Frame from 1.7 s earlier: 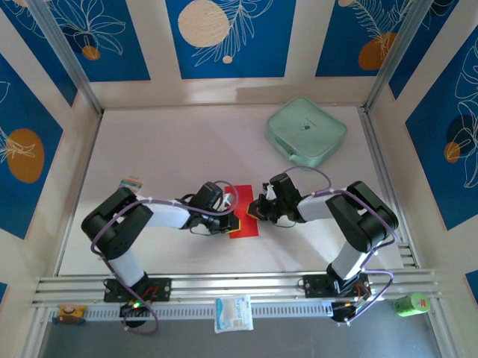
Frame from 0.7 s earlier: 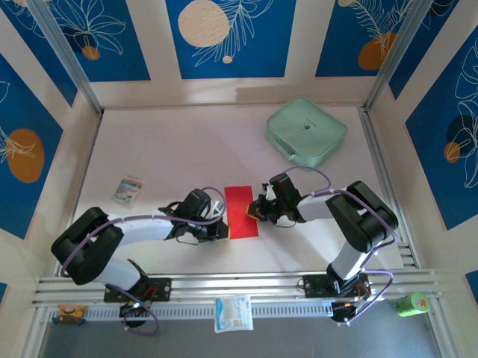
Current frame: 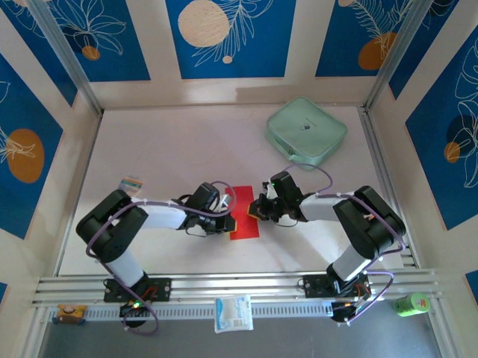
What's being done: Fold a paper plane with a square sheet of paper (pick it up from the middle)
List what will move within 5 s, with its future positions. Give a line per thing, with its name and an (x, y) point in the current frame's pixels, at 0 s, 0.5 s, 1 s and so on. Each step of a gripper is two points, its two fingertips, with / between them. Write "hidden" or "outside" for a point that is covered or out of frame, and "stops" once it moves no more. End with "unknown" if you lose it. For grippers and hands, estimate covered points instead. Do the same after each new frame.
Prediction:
robot's left gripper: (234, 229)/(235, 229) (235, 229)/(235, 229) (235, 229)/(235, 229) (234, 227)/(234, 227) (233, 216)/(233, 216) (231, 220)/(231, 220) stops
robot's right gripper: (249, 212)/(249, 212) (243, 221)/(243, 221) (255, 209)/(255, 209) (257, 207)/(258, 208) (256, 228)/(262, 231) (254, 228)/(261, 231) (250, 228)/(257, 231) (246, 224)/(254, 227) (247, 211)/(254, 215) (247, 208)/(252, 211) (250, 209)/(250, 209)

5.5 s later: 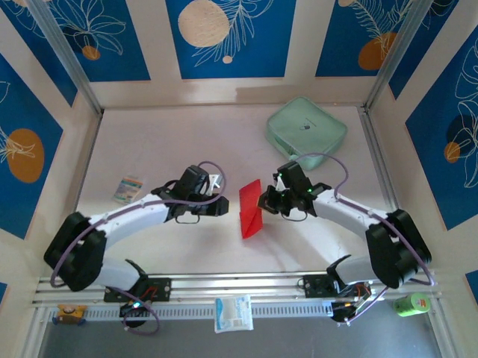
red paper sheet: (251, 209) (257, 207) (260, 201) (266, 200) (279, 211) (278, 211) (277, 212) (249, 218) (233, 219) stops
robot's left gripper: (223, 207)/(228, 208) (217, 204)/(224, 204) (209, 201)/(217, 201) (180, 196)/(190, 194) (154, 201)/(166, 198) (179, 206)/(194, 204) (199, 212)/(213, 209) (206, 213)/(217, 210) (210, 222)/(219, 218) (215, 225)/(221, 222) (218, 224)/(222, 222)
robot's right gripper: (259, 205)/(260, 205) (265, 200)/(266, 200) (264, 197)/(264, 197) (275, 194)/(276, 193) (244, 209)/(246, 208) (278, 210)/(281, 211) (284, 214)/(286, 215) (259, 222)/(261, 223) (242, 223)/(243, 223) stops

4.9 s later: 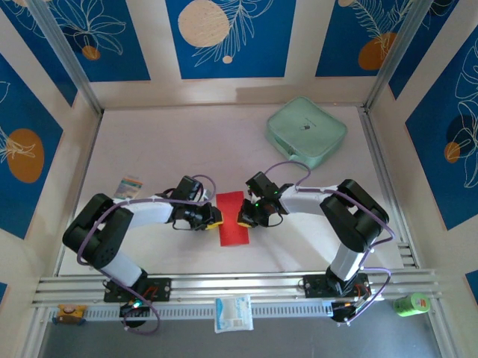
robot's right gripper: (241, 223)/(242, 223) (240, 222)/(241, 223) (241, 222)/(244, 223) (233, 223)/(244, 219) (221, 245)/(229, 231) (220, 240)/(227, 227) (223, 236)/(228, 228) stops

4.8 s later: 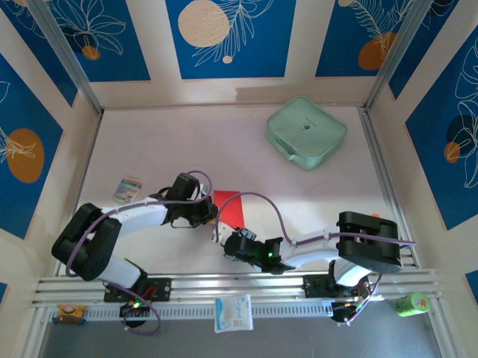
robot's left gripper: (219, 217)/(219, 216) (219, 217)/(219, 216) (219, 217)/(219, 216) (219, 217)/(219, 216) (203, 209)/(213, 203) (209, 204)/(212, 202) (222, 201)/(223, 200) (223, 206)/(224, 205) stops
robot's right gripper: (226, 235)/(228, 231) (227, 234)/(228, 232) (225, 234)/(228, 230) (227, 232)/(228, 231) (229, 231)/(229, 230) (222, 231)/(222, 231) (221, 232)/(221, 232) (222, 231)/(223, 231) (233, 225)/(233, 225) stops

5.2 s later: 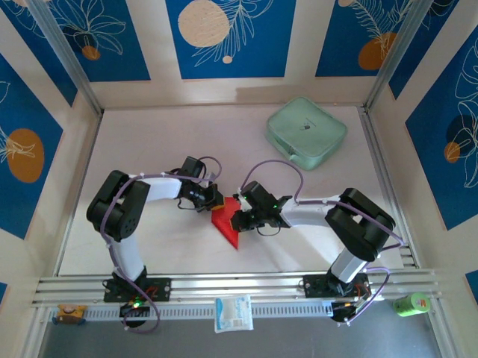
robot's left gripper: (223, 206)/(224, 206) (223, 206)/(224, 206) (223, 206)/(224, 206) (223, 206)/(224, 206) (221, 204)/(224, 202) (217, 199)/(222, 197) (216, 199)/(218, 198) (222, 218)/(223, 217) (226, 222)/(226, 222) (222, 228)/(222, 228) (222, 228)/(222, 228)

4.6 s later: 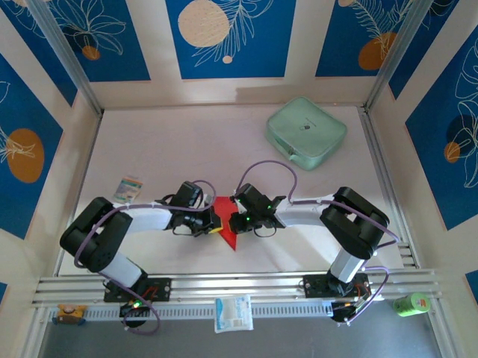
robot's left gripper: (222, 228)/(222, 228) (222, 228)/(222, 228) (222, 228)/(223, 228) (222, 228)/(223, 228) (222, 228)/(223, 228) (222, 228)/(223, 228) (221, 228)/(221, 228) (217, 227)/(218, 227) (219, 224)/(219, 223) (219, 228)/(219, 228) (208, 223)/(208, 223)
robot's right gripper: (233, 226)/(233, 226) (231, 225)/(238, 223) (228, 233)/(228, 233) (223, 236)/(223, 236) (228, 241)/(229, 241) (235, 248)/(235, 248) (238, 245)/(238, 245) (228, 235)/(229, 235) stops

